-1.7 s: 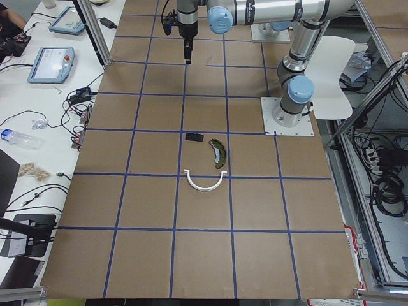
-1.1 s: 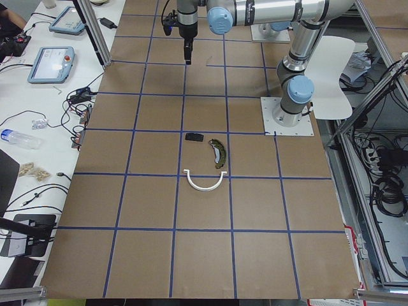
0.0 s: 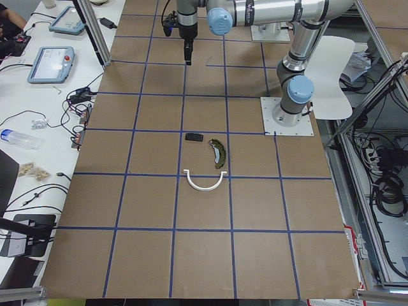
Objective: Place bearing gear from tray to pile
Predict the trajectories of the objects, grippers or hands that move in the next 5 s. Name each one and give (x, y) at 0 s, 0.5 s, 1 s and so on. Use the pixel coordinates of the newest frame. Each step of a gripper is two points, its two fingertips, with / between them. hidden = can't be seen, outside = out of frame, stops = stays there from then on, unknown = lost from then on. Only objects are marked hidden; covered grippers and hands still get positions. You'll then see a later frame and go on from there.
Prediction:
robot's right gripper: outside outside outside outside outside outside outside outside outside outside (184, 19)/(184, 17)

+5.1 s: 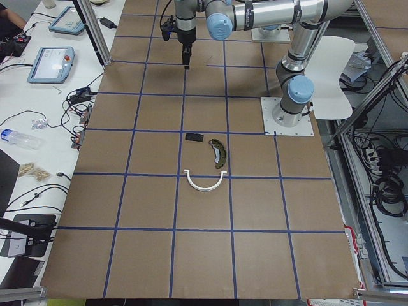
robot's left gripper: (187, 70)/(189, 57) (187, 72)/(189, 59) (186, 75)/(188, 62) (185, 76)/(187, 63) (183, 74)/(185, 62) (185, 72)/(187, 61) (190, 77)/(192, 67) (193, 80)/(195, 71) (194, 81)/(196, 73) (195, 80)/(197, 73) (196, 79)/(197, 76)
robot's right gripper: (185, 25)/(184, 23) (193, 62)/(192, 59) (196, 76)/(196, 73) (184, 42)/(186, 34) (179, 6)/outside outside outside outside outside outside outside

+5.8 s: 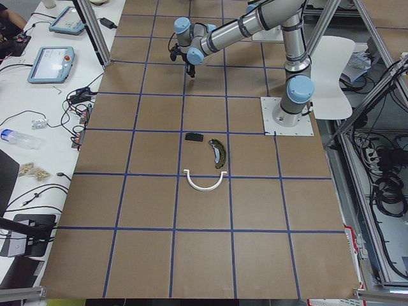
small black bearing gear: (193, 76) (186, 104) (179, 130) (182, 141) (186, 147) (189, 149) (192, 151) stops
small black bearing gear: hidden hidden hidden hidden (185, 19) (190, 40) (196, 60) (198, 69) (199, 73) stops
robot's left gripper: (187, 78)/(187, 75) (178, 96)/(179, 93) (184, 133)/(185, 129) (187, 145)/(188, 141) (192, 149)/(193, 145) (195, 151)/(195, 146) (188, 151)/(191, 138) (173, 128)/(177, 114) (174, 98)/(175, 85) (184, 78)/(184, 66) (195, 77)/(194, 67)
robot's right gripper: outside outside outside (183, 3)/(182, 1) (187, 31)/(187, 28) (196, 57)/(196, 55) (199, 69)/(200, 66) (190, 56)/(191, 48) (189, 14)/(191, 5) outside outside

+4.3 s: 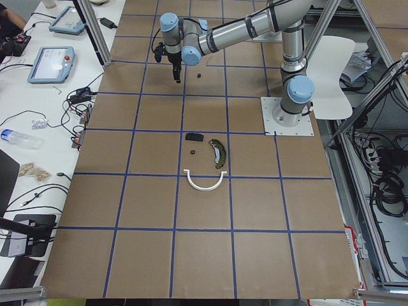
small black bearing gear: (199, 75) (199, 75) (199, 75) (199, 75) (199, 75) (198, 75) (189, 78) (183, 92) (182, 120) (182, 148) (184, 153)
robot's left gripper: (179, 84)/(180, 72) (191, 77)/(190, 65) (198, 79)/(197, 68) (200, 80)/(199, 70) (200, 79)/(200, 73) (200, 78)/(200, 74) (195, 77)/(195, 74) (178, 89)/(178, 86) (176, 124)/(177, 121) (186, 150)/(187, 145) (192, 154)/(192, 150)

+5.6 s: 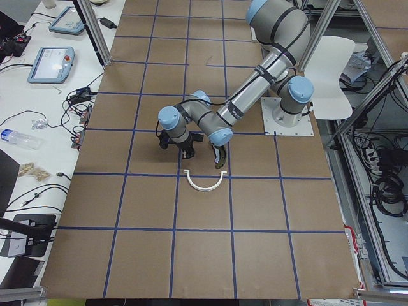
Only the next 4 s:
robot's left gripper: (192, 156)/(193, 151) (193, 156)/(193, 152) (191, 162)/(192, 146) (182, 146)/(182, 129) (171, 101)/(173, 85) (178, 66)/(179, 51) (192, 63)/(193, 49) (198, 62)/(200, 48) (199, 62)/(200, 48)

